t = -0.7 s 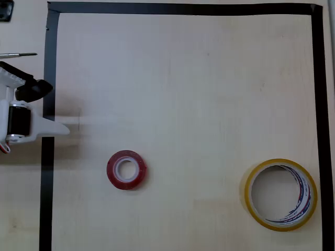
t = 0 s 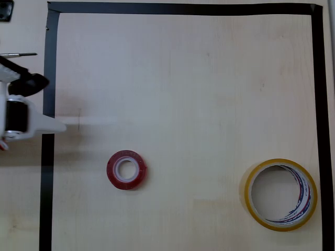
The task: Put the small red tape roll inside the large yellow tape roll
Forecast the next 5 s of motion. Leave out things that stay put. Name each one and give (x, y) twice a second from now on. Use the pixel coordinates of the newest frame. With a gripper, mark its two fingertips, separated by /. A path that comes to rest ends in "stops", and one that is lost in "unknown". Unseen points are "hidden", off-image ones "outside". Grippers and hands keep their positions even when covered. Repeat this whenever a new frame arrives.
small red tape roll: (127, 170) (127, 170) (127, 170) (127, 170) (132, 170) (135, 170) (135, 170) (135, 169) (137, 167) (144, 164) (173, 161)
gripper: (64, 127)/(64, 127) (102, 136)/(102, 136) (106, 158)/(106, 158) (108, 156)/(116, 157) (111, 155)/(125, 157) (108, 149)/(122, 151) (114, 162)/(128, 165) (120, 166)/(127, 168) (121, 165)/(128, 167) (134, 165)/(140, 166) (166, 164)/(171, 165)

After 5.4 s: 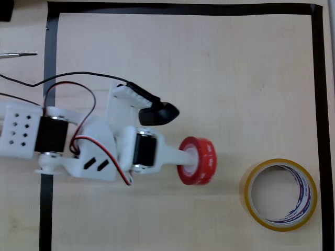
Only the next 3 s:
small red tape roll: (197, 161) (229, 171) (254, 180) (270, 189) (271, 186) stops
gripper: (191, 162)/(196, 163) (222, 165)/(227, 165) (256, 179)/(261, 181) (262, 184)/(268, 187) (273, 187)/(287, 197) (204, 168)/(204, 168) (161, 156)/(161, 156)

